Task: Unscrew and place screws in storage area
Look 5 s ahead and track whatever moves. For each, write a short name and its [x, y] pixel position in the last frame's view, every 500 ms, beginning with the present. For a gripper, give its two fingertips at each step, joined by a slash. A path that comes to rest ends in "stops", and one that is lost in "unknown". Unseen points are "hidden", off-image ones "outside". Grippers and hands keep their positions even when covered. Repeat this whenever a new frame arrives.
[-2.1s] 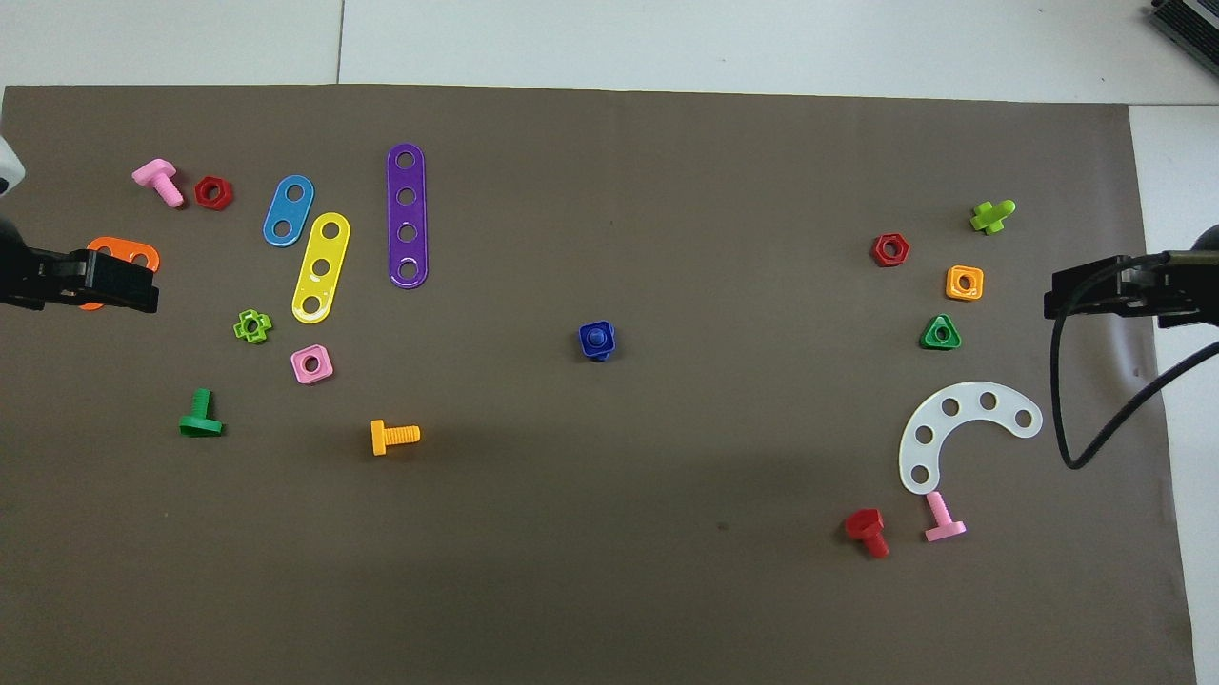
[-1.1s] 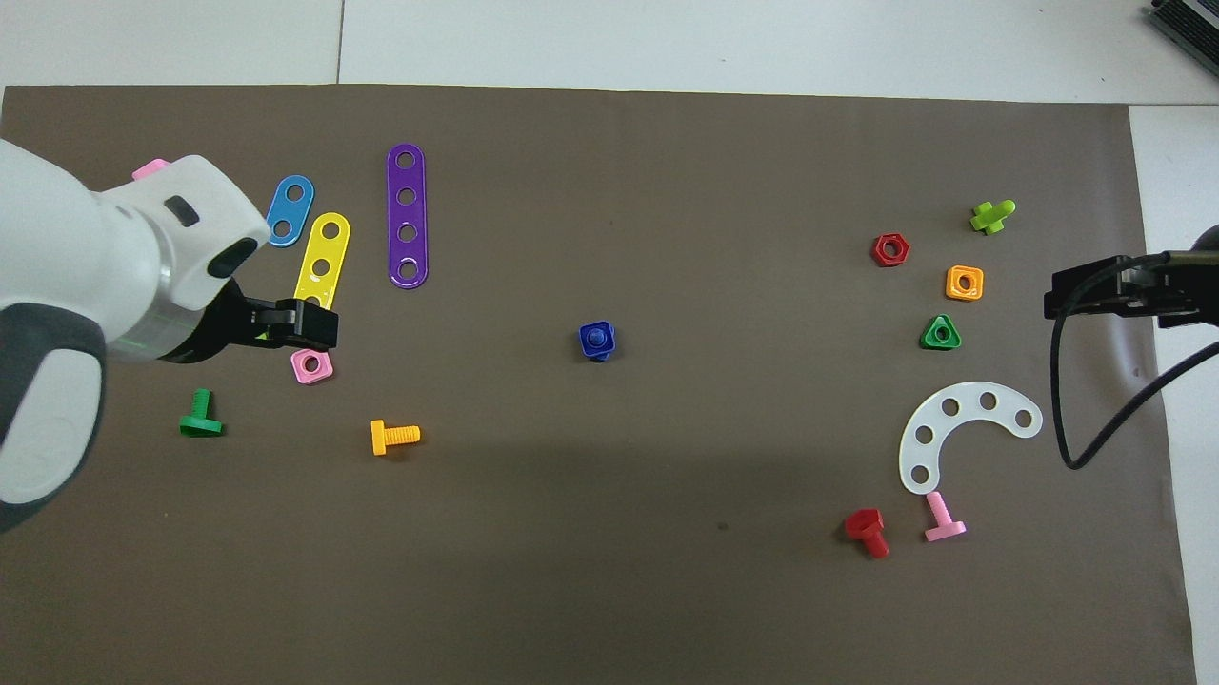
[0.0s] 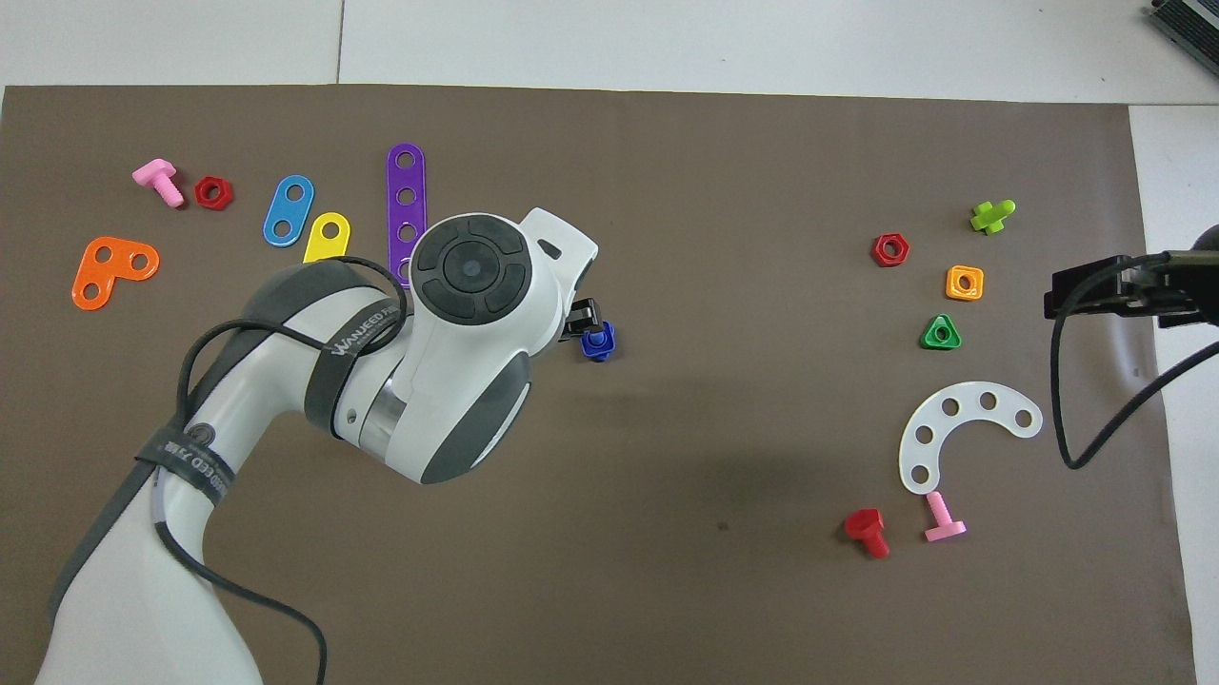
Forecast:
robot's left gripper: [573, 331]/[497, 347] [606, 322]/[536, 337] [622, 312]/[555, 326] [629, 323]/[564, 334] [631, 333]/[571, 342] [629, 333]/[573, 342] [627, 334]/[576, 341] [618, 331]/[573, 338] [613, 330]/[573, 337] stops

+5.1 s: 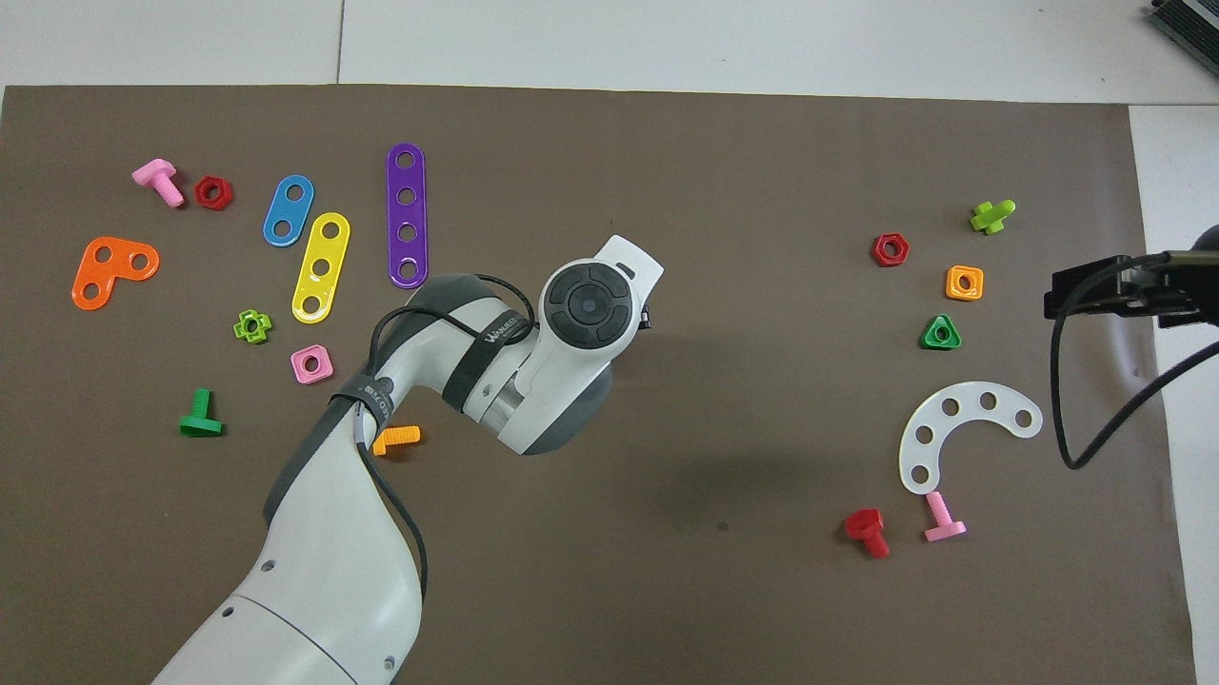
blue square nut: hidden hidden hidden hidden [501, 302] [411, 305] [383, 333] stops
robot's left gripper: [608, 328]/[576, 333] [605, 330]/[572, 335] [603, 328]/[570, 333] [598, 318]/[564, 325] [518, 283]/[483, 285] [422, 298]/[389, 294] [411, 330]/[364, 320] [356, 296]/[281, 288] [153, 296]/[58, 297] [146, 314]/[49, 313] [166, 331]/[72, 332]
robot's right gripper: [1159, 314]/[1051, 307] [1159, 314]/[1051, 307] [1159, 314]/[1051, 307] [1159, 314]/[1051, 307] [1159, 314]/[1051, 307] [1158, 312]/[1050, 305] [1044, 303]/[941, 297] [799, 301]/[713, 295] [654, 314]/[580, 311] [614, 329]/[562, 330] [604, 334]/[567, 334]

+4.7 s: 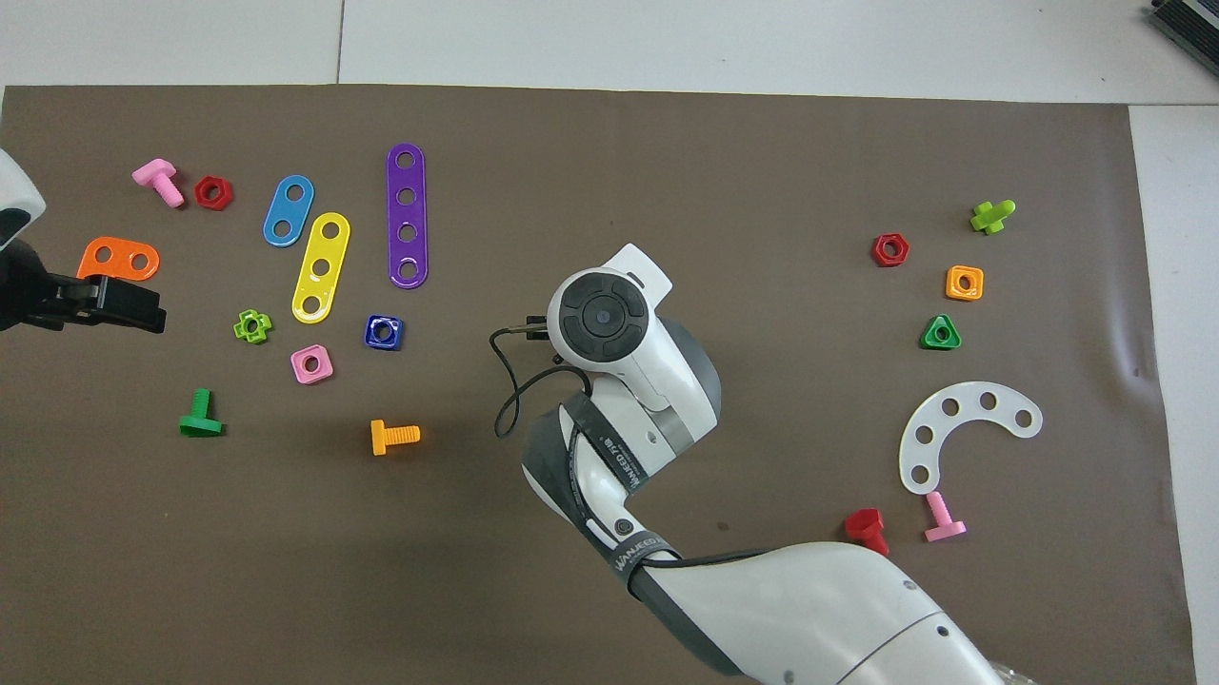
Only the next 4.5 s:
blue triangular-head screw: hidden hidden hidden [742, 263] [891, 299] [884, 321] stops
robot's left gripper: [159, 322]/[63, 320] [170, 336]/[77, 337] [169, 336]/[76, 337] [165, 337]/[71, 338] [172, 342]/[79, 342] [195, 345]/[104, 340] stops
robot's right gripper: [605, 331]/[566, 331] [597, 336]/[574, 336] [594, 327]/[581, 327] [770, 242]/[755, 242] [905, 289]/[890, 289] [896, 312]/[883, 312] [901, 313]/[872, 312] [961, 275]/[888, 271] [1099, 305]/[1010, 285] [1215, 334]/[1113, 315]

